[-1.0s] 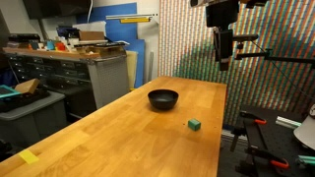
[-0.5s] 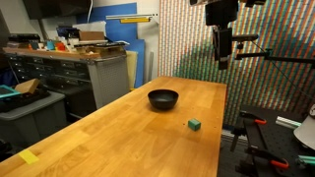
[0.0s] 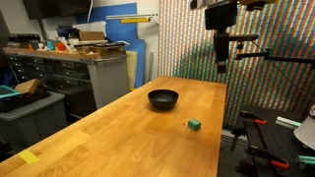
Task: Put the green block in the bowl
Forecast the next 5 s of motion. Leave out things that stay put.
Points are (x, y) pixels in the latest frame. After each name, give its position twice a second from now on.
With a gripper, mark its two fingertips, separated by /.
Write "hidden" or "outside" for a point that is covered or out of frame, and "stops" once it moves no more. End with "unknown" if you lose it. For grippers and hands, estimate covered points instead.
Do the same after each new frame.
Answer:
green block: (194, 125) (194, 125) (194, 125) (194, 125) (194, 125) (194, 125) (194, 125) (194, 125) (194, 125) (193, 123) (192, 113)
gripper: (218, 63)/(221, 72) (222, 71)/(217, 82) (223, 78)/(210, 90) (219, 90)/(203, 101) (215, 99)/(199, 108) (208, 107)/(194, 116) (205, 113)/(192, 122) (203, 117)/(190, 126) (197, 125)/(191, 129) (195, 123)/(190, 127) (194, 115)/(188, 118)

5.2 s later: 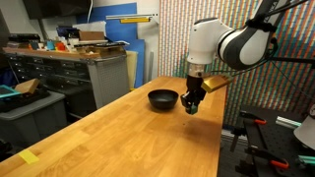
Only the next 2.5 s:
green block: (192, 109) (186, 93) (179, 78) (174, 87) (168, 95) (164, 101)
gripper: (194, 110)/(188, 113) (189, 90)/(184, 93) (181, 79)/(176, 82) (174, 84)/(170, 86) (168, 92)/(163, 94) (168, 95)/(159, 98)

